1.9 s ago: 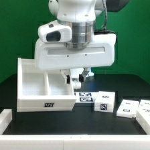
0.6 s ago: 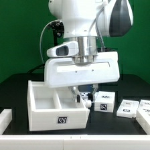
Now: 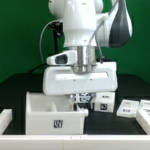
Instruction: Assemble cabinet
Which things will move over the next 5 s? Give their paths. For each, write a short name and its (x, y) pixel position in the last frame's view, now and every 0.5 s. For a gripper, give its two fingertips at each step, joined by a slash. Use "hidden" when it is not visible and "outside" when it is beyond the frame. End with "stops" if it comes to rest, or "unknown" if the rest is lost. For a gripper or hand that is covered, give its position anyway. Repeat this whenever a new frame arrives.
white cabinet body: (55, 115) (54, 116) (54, 117) (54, 117) (54, 117) (57, 117) (59, 116) (60, 116) (63, 116) (64, 117) (66, 118)
gripper: (76, 110)/(85, 109) (57, 100)/(85, 98) (52, 98)/(82, 95) (19, 106)/(51, 102) (15, 112)/(47, 109) (28, 111)/(35, 110) (33, 111)/(36, 110) (35, 111)/(38, 110) (41, 113)/(44, 112) (52, 115)/(54, 114) (65, 118)/(65, 116)

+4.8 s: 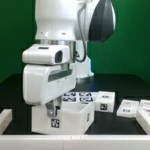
white cabinet body: (64, 117) (70, 119) (85, 120) (88, 120) (102, 121) (106, 122) (118, 124) (121, 124) (124, 125) stops
gripper: (54, 115)/(55, 114) (66, 118)/(67, 117) (84, 120)/(84, 118) (84, 119)/(84, 118) (101, 121)/(100, 120) (107, 122)/(106, 121) (125, 125)/(123, 124) (127, 125)/(125, 124) (128, 127)/(126, 125) (128, 127)/(126, 126) (130, 125)/(123, 119)

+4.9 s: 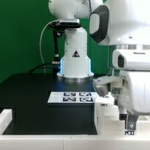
gripper: (129, 128)/(124, 123) (131, 112)/(124, 106) (130, 105)/(130, 99) (131, 104)/(132, 98) (132, 95)/(136, 90) (133, 95)/(138, 90) (139, 95)/(145, 91) (144, 96)/outside (148, 104)/outside (146, 111)/(149, 104) (147, 109)/(148, 106)

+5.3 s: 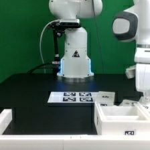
white cabinet body: (125, 125) (118, 125) (112, 124) stops
white cabinet door: (146, 106) (133, 98) (120, 95) (113, 96) (112, 95) (112, 92) (113, 91) (112, 93) (113, 94) (114, 95) (114, 95)
gripper: (148, 99)/(148, 98) (131, 89)/(131, 88) (125, 90)/(125, 89) (114, 91)/(114, 91) (112, 91)/(112, 90) (113, 84)/(113, 83) (113, 85)/(113, 84) (113, 87)/(113, 87) (113, 88)/(112, 87) (114, 90)/(113, 89) (114, 90)/(114, 89)

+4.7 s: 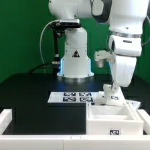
white cabinet body: (113, 124) (113, 124) (113, 124) (113, 124) (113, 124) (113, 124) (112, 124) (112, 124) (112, 124) (116, 124) (119, 124)
white cabinet door: (114, 95) (114, 95) (114, 95) (115, 95) (115, 95) (115, 94) (114, 94) (116, 97) (116, 100) (121, 106) (127, 112)
gripper: (115, 89)/(115, 89) (114, 89)/(114, 88) (115, 89)/(114, 88) (115, 90)/(115, 89) (116, 90)/(116, 89) (115, 89)/(115, 88) (114, 88)/(113, 87) (117, 91)/(116, 90) (116, 94)/(116, 93) (121, 100)/(120, 99) (128, 107)/(127, 106)

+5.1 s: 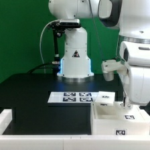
gripper: (128, 107)/(127, 106) (128, 107)/(127, 106) (129, 99)/(126, 92) (125, 97)/(121, 86) (119, 94)/(123, 84) (117, 94)/(123, 84) (115, 95)/(125, 86) (118, 96)/(129, 89) (122, 105)/(132, 97) (121, 106)/(129, 99) (124, 103)/(125, 102)

